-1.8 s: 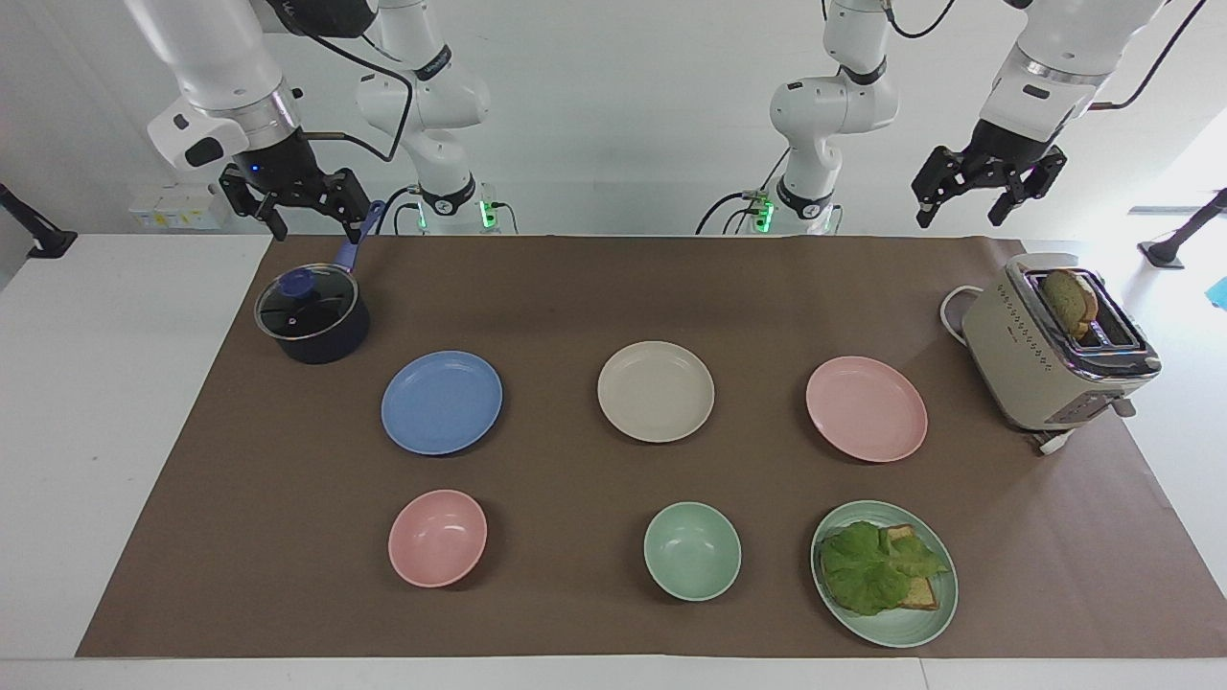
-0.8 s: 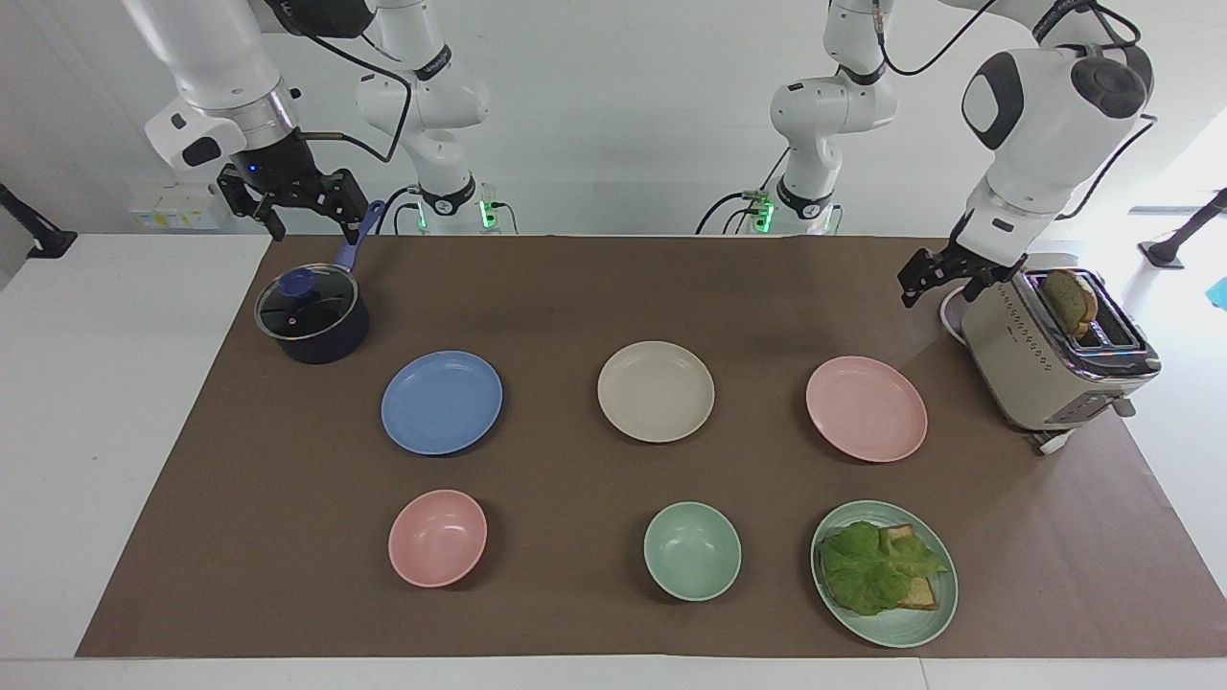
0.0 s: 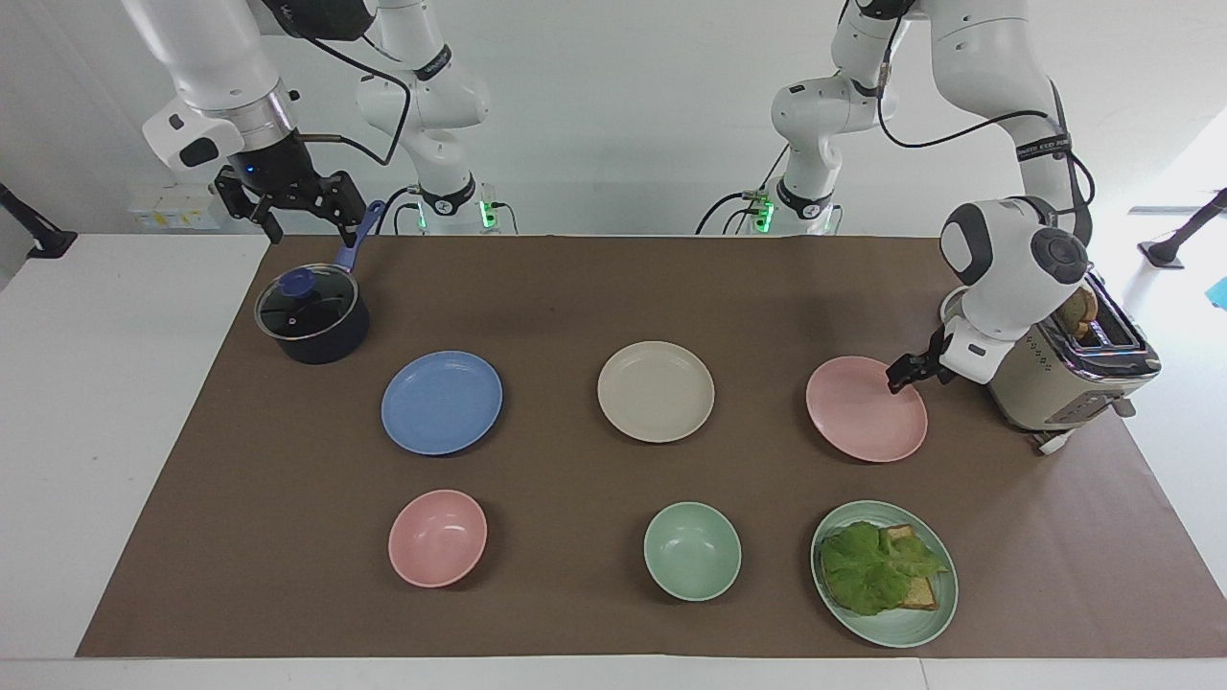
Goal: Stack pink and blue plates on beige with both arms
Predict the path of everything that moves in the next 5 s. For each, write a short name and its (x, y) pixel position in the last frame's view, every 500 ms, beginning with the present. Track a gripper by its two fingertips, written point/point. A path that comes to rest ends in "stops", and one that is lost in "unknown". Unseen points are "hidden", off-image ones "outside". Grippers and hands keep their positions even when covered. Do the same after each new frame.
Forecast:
pink plate: (867, 408) (868, 407) (865, 403) (837, 383) (783, 362) (724, 364) (664, 384) stops
robot's left gripper: (896, 391)/(942, 381) (904, 388)/(931, 380) (910, 384)/(913, 383) (904, 361)/(905, 360) (814, 343)/(817, 343) (730, 359)/(732, 359) (717, 370)/(727, 369) (703, 369)/(747, 365) (789, 353)/(840, 346) (907, 288)/(970, 284) (934, 253)/(1000, 251)
robot's right gripper: (280, 239)/(349, 242) (280, 239)/(349, 242) (280, 239)/(350, 242) (280, 239)/(350, 242) (280, 239)/(350, 242) (280, 239)/(350, 242) (280, 239)/(350, 242) (280, 239)/(350, 242) (281, 244)/(351, 247) (322, 340)/(384, 338) (349, 391)/(404, 385)

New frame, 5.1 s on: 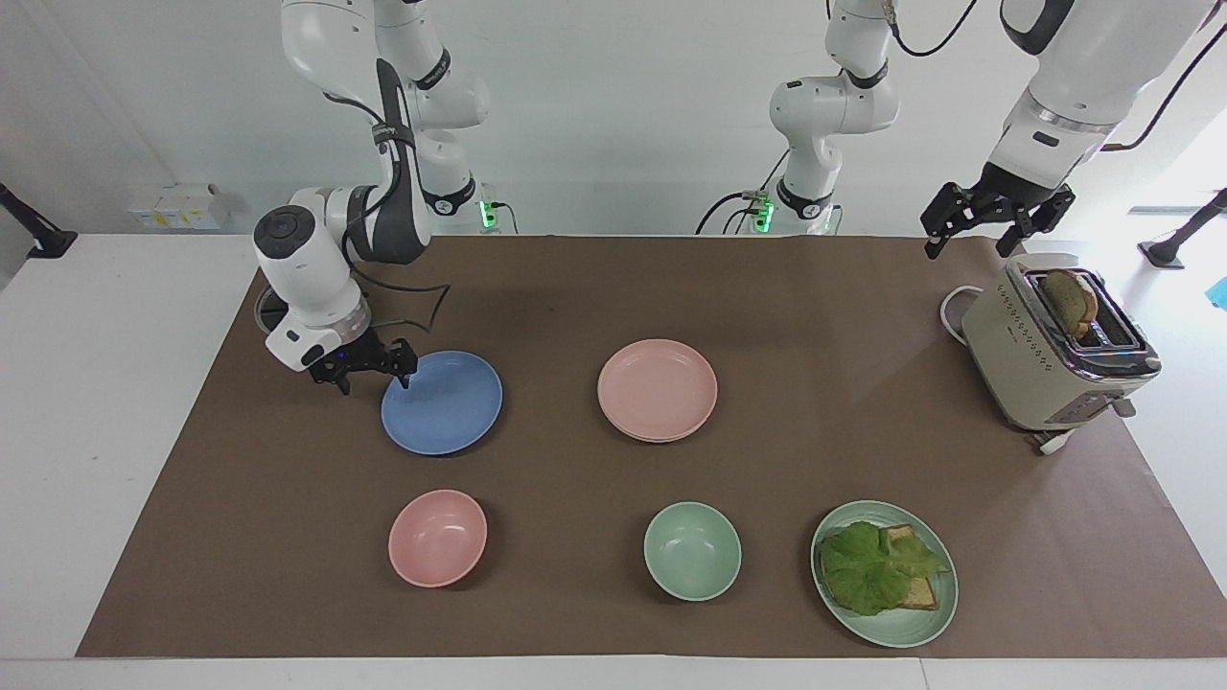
blue plate: (441, 402) (441, 402) (441, 402) (440, 385) (443, 345) (509, 333) (554, 327) (589, 341) (621, 351) (669, 382) (665, 384)
robot's right gripper: (349, 391)/(402, 385) (360, 396)/(408, 390) (383, 396)/(394, 395) (379, 377)/(381, 377) (367, 333)/(370, 333) (442, 320)/(445, 320) (499, 319)/(501, 319) (536, 336)/(539, 336) (587, 365)/(589, 364) (611, 378)/(613, 378) (602, 383)/(605, 383)

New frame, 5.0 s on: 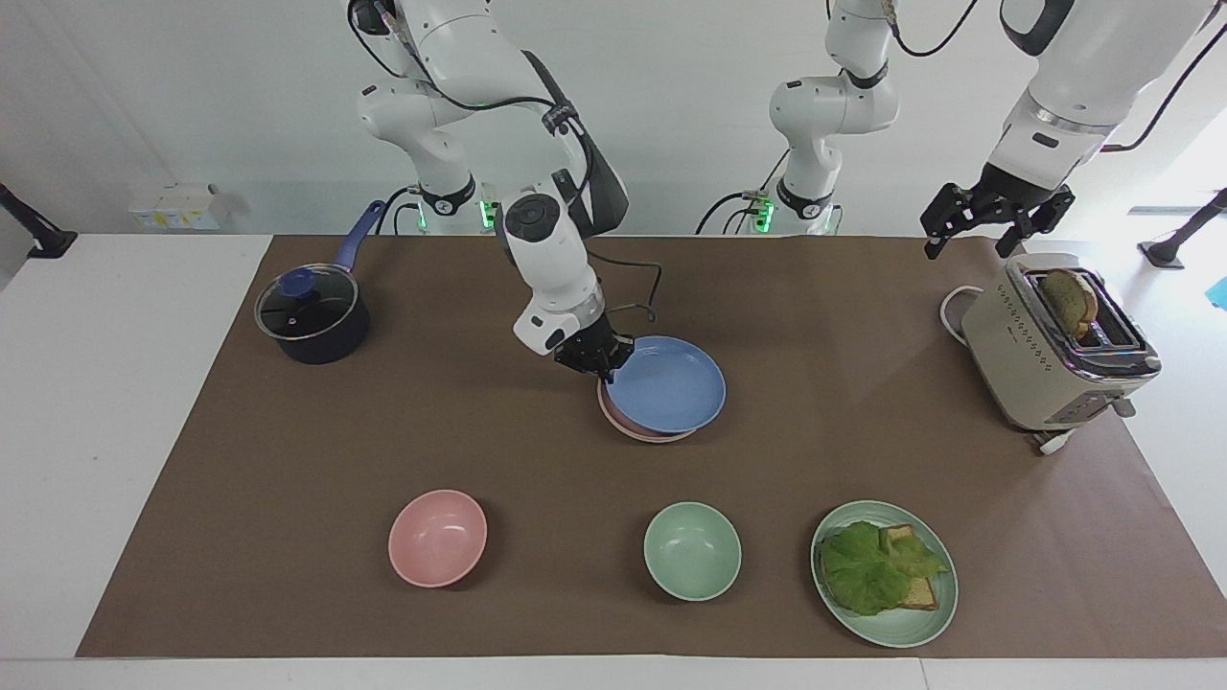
robot's right gripper: (603, 383)/(605, 382) (585, 385)/(617, 382) (517, 379)/(572, 376) (463, 371)/(521, 370) (393, 320)/(455, 325) (335, 265)/(401, 269) (292, 224)/(361, 227) (271, 221)/(343, 222) stops

